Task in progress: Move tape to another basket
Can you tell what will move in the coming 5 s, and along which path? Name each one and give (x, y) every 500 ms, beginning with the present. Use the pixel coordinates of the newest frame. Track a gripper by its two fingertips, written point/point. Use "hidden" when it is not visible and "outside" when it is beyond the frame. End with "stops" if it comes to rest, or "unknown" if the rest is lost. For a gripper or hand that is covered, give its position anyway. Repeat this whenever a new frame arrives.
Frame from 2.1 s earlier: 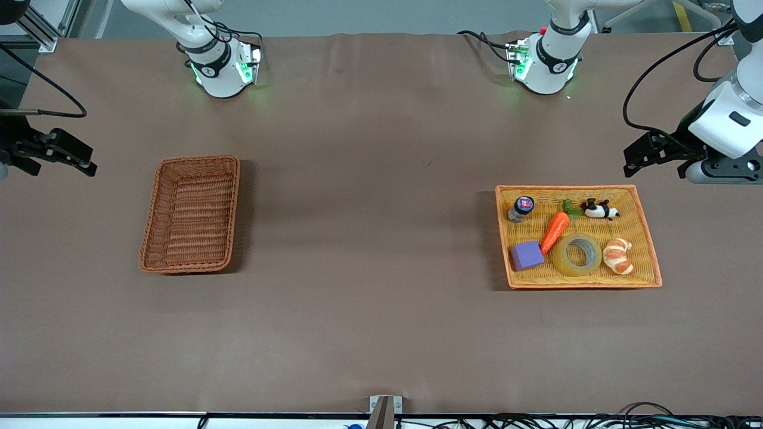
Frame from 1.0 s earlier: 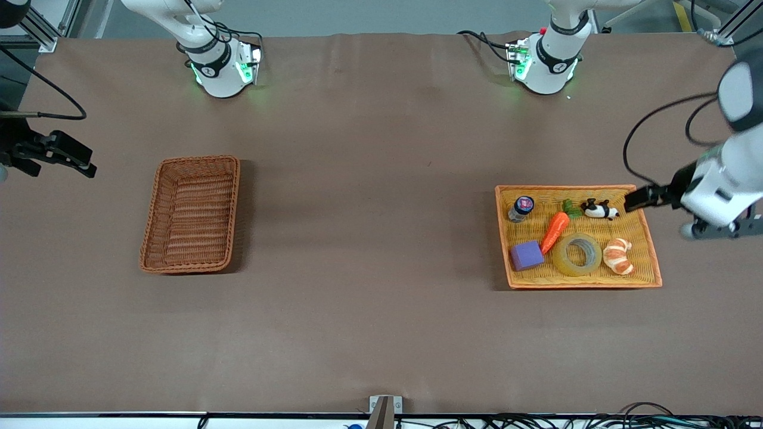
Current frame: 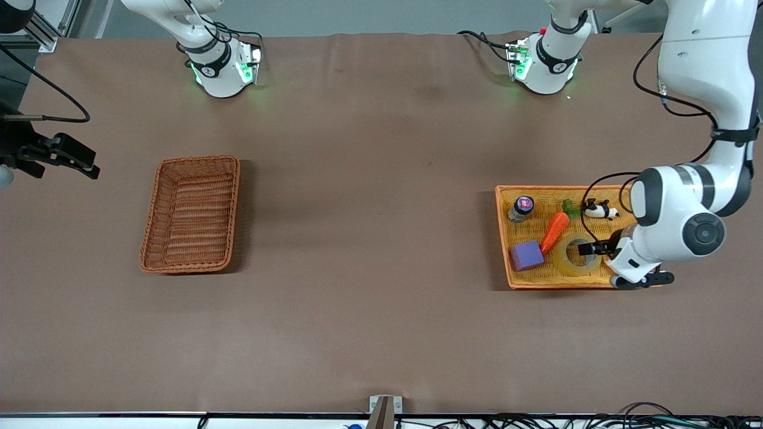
yellowish tape roll: (577, 254) (574, 252) (576, 250) (546, 238) (458, 210) (371, 187) (330, 201) (328, 220) (333, 232) stops
robot's left gripper: (583, 250)/(616, 246) (579, 247)/(598, 244) (586, 248)/(593, 246) (579, 237)/(587, 236) (469, 210)/(477, 210) (384, 186)/(392, 187) (344, 208)/(352, 210) (338, 218)/(346, 220) (326, 213)/(356, 218) (385, 194)/(423, 200) (476, 199)/(523, 202)
robot's right gripper: (44, 173)/(95, 174) (44, 173)/(95, 174) (44, 173)/(95, 174) (45, 173)/(95, 174) (45, 173)/(95, 174) (44, 173)/(95, 174) (44, 173)/(95, 174) (44, 173)/(95, 174) (44, 173)/(95, 174) (58, 178)/(109, 177) (150, 198)/(196, 195)

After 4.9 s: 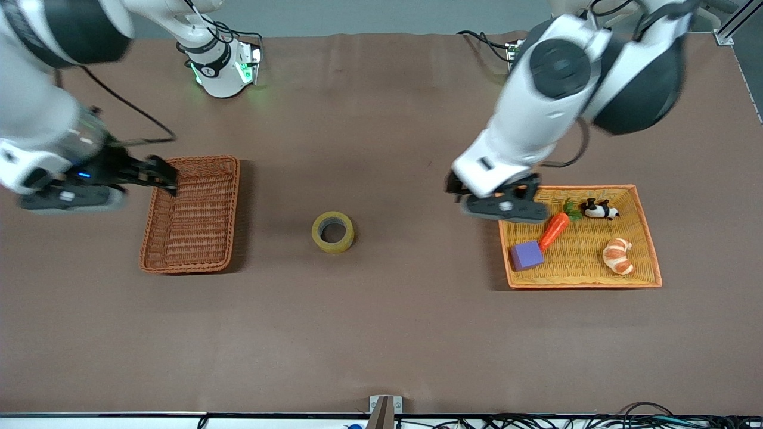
yellowish tape roll: (333, 232) (333, 232) (333, 232) (333, 232) (333, 232) (330, 235) (327, 238) (324, 241) (268, 235) (212, 229) (183, 224)
robot's left gripper: (461, 199)/(507, 204) (569, 189)/(620, 192) (600, 163)/(647, 165) (602, 172)/(648, 172) (607, 179)/(653, 178) stops
robot's right gripper: (130, 196)/(177, 192) (253, 211)/(291, 212) (291, 223)/(324, 224) (295, 232)/(327, 231) (299, 235)/(330, 232) (300, 237)/(325, 235) (309, 238)/(319, 237) (303, 244)/(310, 244) (258, 248)/(266, 249) (168, 243)/(177, 243) (165, 224)/(173, 223)

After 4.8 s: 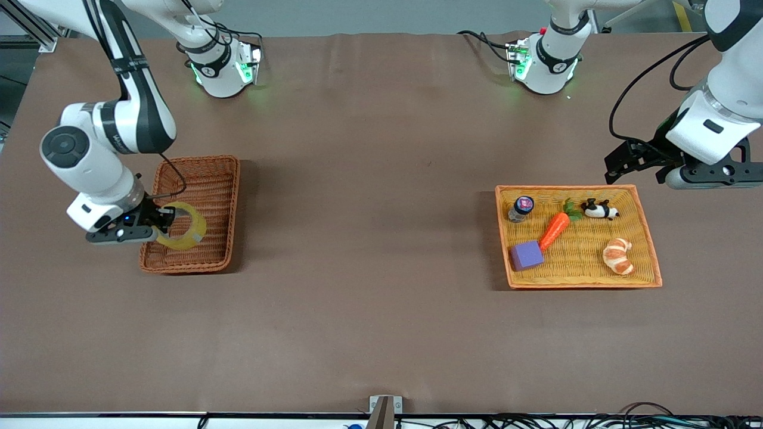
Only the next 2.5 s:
yellowish tape roll: (180, 225) (187, 222) (194, 219) (202, 216) stops
robot's right gripper: (154, 231)/(163, 230) (176, 217)/(184, 216) (178, 219)/(187, 218) (154, 226)/(186, 222) (94, 213)/(137, 211) (34, 177)/(85, 176)

